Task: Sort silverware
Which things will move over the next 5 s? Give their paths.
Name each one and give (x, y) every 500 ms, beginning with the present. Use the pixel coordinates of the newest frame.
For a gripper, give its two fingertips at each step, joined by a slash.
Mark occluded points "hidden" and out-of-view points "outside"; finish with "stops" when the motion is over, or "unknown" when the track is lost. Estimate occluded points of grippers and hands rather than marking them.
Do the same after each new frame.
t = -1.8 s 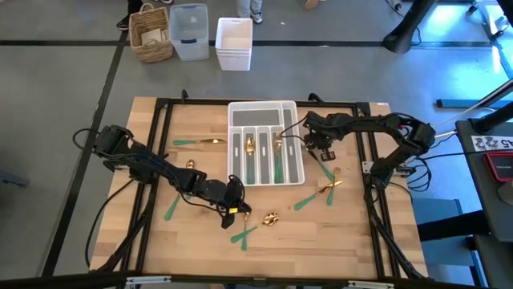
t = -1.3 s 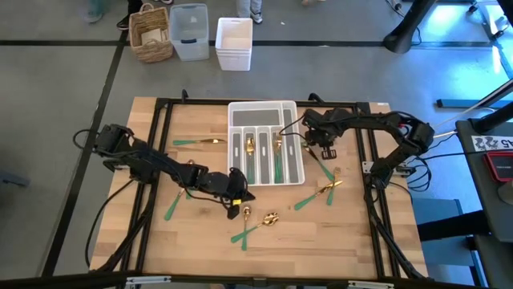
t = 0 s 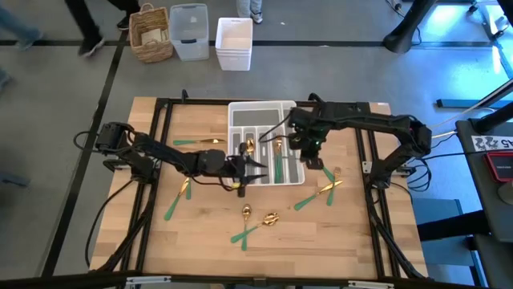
green-handled gold fork: (295, 157) (287, 162) (284, 165) (284, 165) (284, 165) (284, 165) (284, 165) (284, 166) (284, 167) (283, 169) (280, 160)
robot's left gripper: (268, 168)/(267, 175) (268, 165)/(268, 174) (270, 166)/(270, 171) (270, 166)/(270, 169) (270, 166)/(270, 170) (270, 166)/(270, 169) (270, 167)/(270, 168) (270, 167)/(270, 167) (269, 168)/(269, 168) (268, 169)/(268, 169) (267, 162)/(267, 162)
robot's right gripper: (301, 162)/(301, 162) (290, 172)/(290, 172) (288, 172)/(288, 171) (288, 172)/(288, 171) (288, 172)/(288, 171) (288, 172)/(288, 171) (288, 172)/(288, 171) (288, 171)/(288, 171) (288, 173)/(288, 169) (289, 168)/(288, 162) (299, 159)/(298, 152)

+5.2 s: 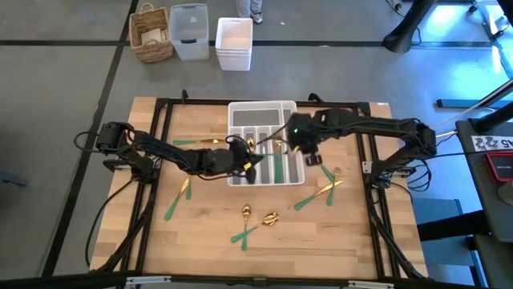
green-handled gold fork: (277, 154) (262, 137) (275, 132) (286, 138) (282, 134) (287, 147) (287, 145) (283, 136) (281, 126) stops
robot's left gripper: (263, 156)/(263, 156) (254, 145)/(254, 145) (272, 142)/(272, 142) (286, 150)/(286, 150) (279, 149)/(279, 149) (286, 156)/(286, 156) (285, 150)/(285, 150) (278, 144)/(278, 144) (279, 137)/(279, 137) stops
robot's right gripper: (300, 146)/(299, 140) (313, 99)/(314, 92) (323, 76)/(327, 69) (309, 119)/(309, 113) (303, 139)/(303, 133) (304, 136)/(304, 131) (303, 137)/(304, 133) (297, 131)/(299, 129) (288, 121)/(290, 121) (282, 125)/(284, 124) (277, 125)/(278, 125)

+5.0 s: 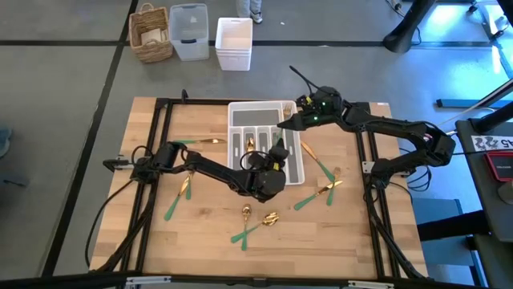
green-handled gold fork: (283, 125) (282, 122) (285, 117) (287, 119) (289, 131) (283, 145) (281, 156) (285, 157) stops
robot's left gripper: (281, 139)/(281, 139) (282, 140)/(282, 139) (289, 150)/(293, 148) (281, 154)/(287, 154) (244, 141)/(251, 143) (213, 127)/(221, 130) (208, 127)/(215, 132) stops
robot's right gripper: (277, 125)/(278, 125) (277, 123)/(277, 123) (277, 121)/(277, 121) (287, 106)/(287, 106) (285, 125)/(286, 125) (278, 145)/(278, 145) (272, 156)/(273, 156) (272, 155)/(273, 155) (280, 157)/(280, 157) (285, 155)/(286, 155) (286, 156)/(286, 156)

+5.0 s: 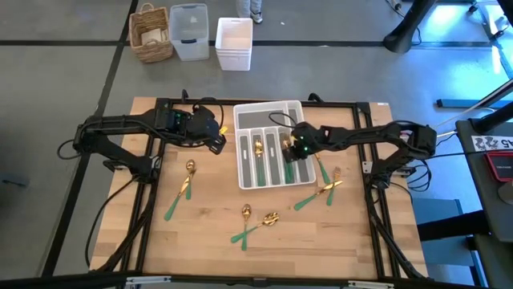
robot's left gripper: (208, 127)/(215, 132) (208, 127)/(215, 132) (210, 136)/(215, 142) (199, 128)/(202, 135) (203, 131)/(204, 138) (195, 137)/(198, 143) (194, 139)/(196, 146) (195, 139)/(196, 144) (196, 143)/(196, 144) stops
robot's right gripper: (286, 156)/(286, 156) (285, 160)/(288, 159) (285, 153)/(287, 153) (289, 137)/(290, 136) (299, 129)/(299, 129) stops

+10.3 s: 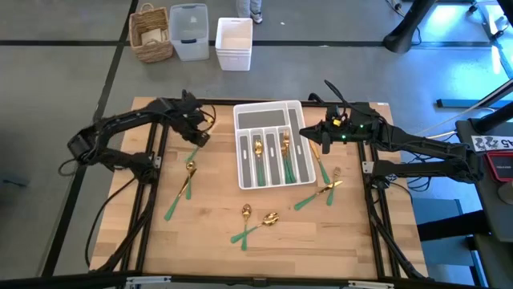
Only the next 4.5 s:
green-handled gold knife: (202, 142) (224, 148) (241, 157) (247, 164) stops
robot's left gripper: (201, 143)/(202, 144) (225, 151)/(225, 151) (244, 159)/(245, 158) (247, 165)/(248, 165) (245, 162)/(247, 161) (245, 162)/(248, 160) (248, 153)/(251, 153) (243, 143)/(245, 144) (236, 149)/(238, 150) (234, 150)/(236, 152)
robot's right gripper: (300, 131)/(300, 130) (300, 131)/(300, 129) (309, 117)/(310, 115) (314, 116)/(315, 114) (314, 118)/(315, 116) (314, 118)/(315, 116) (317, 126)/(318, 125) (323, 143)/(325, 143) (323, 153)/(325, 152) (321, 160)/(324, 159)

